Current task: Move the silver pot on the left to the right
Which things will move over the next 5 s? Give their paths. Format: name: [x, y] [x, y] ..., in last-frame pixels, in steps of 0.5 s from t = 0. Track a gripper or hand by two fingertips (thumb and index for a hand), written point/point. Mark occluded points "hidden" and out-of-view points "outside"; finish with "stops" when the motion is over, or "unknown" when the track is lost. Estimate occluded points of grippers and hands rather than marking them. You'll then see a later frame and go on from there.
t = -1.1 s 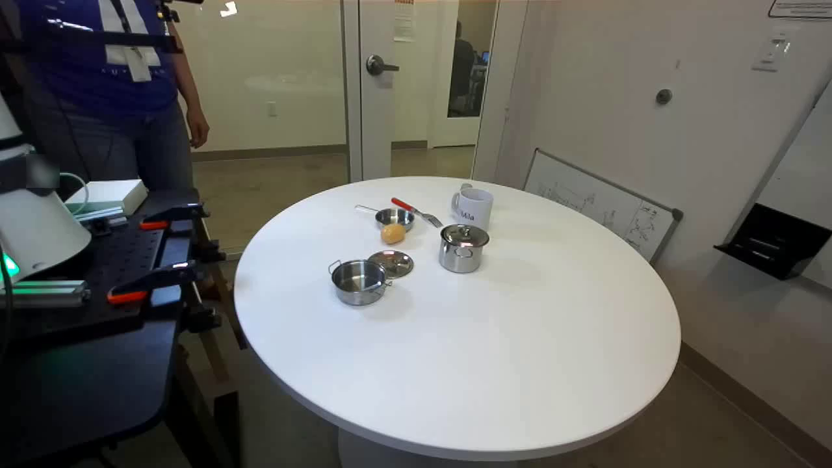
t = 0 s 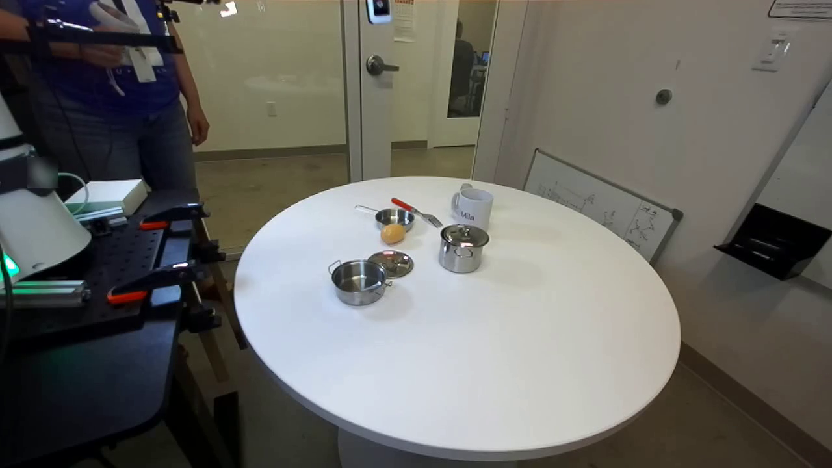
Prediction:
human hand on the left: [114, 39]/[125, 55] [122, 61]/[137, 77] outside [65, 29]/[77, 47] [65, 29]/[76, 47] [67, 26]/[79, 43] [75, 17]/[88, 31] [82, 11]/[97, 22] [88, 14]/[104, 27] [89, 8]/[103, 21] [85, 6]/[98, 19]
gripper: [384, 23]/[380, 25] [388, 143]/[397, 131] [365, 186]/[376, 169] [360, 200]/[372, 178] [352, 257]/[363, 224] [347, 282]/[357, 248] [348, 284]/[357, 251] [345, 299]/[354, 265] [346, 315]/[354, 280] [351, 318]/[356, 298] [356, 310]/[357, 308]

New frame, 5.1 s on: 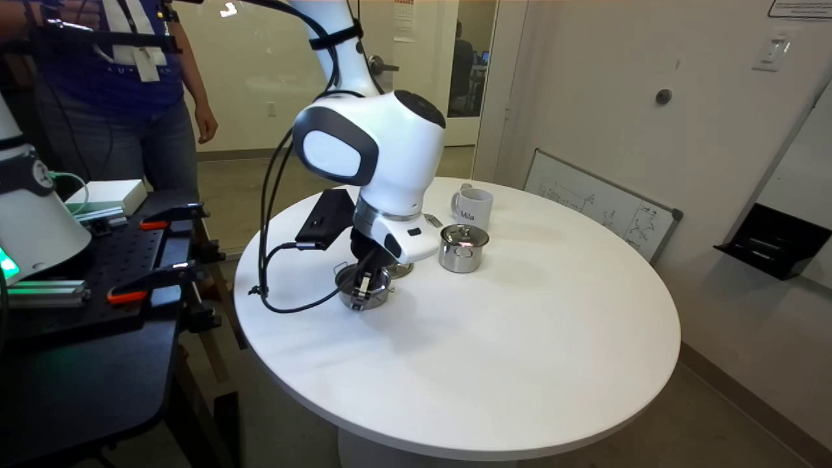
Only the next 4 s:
shallow silver pot with two handles: [364, 286] [374, 270] [384, 258] [405, 265] [423, 270] [416, 282] stops
human hand on the left: [85, 7]/[98, 20] [72, 3]/[87, 11] [154, 3]/[168, 15] [180, 5]/[195, 14] [182, 6]/[198, 15] [173, 9]/[189, 17] [178, 7]/[195, 14] [176, 4]/[191, 8] outside
gripper: [356, 310]/[357, 307] [373, 295]/[373, 293] [393, 281]/[391, 279] [423, 283]/[421, 282] [445, 284]/[443, 283] [434, 302]/[432, 300] [435, 302]/[433, 301] [448, 306]/[431, 296] [466, 298]/[431, 278]

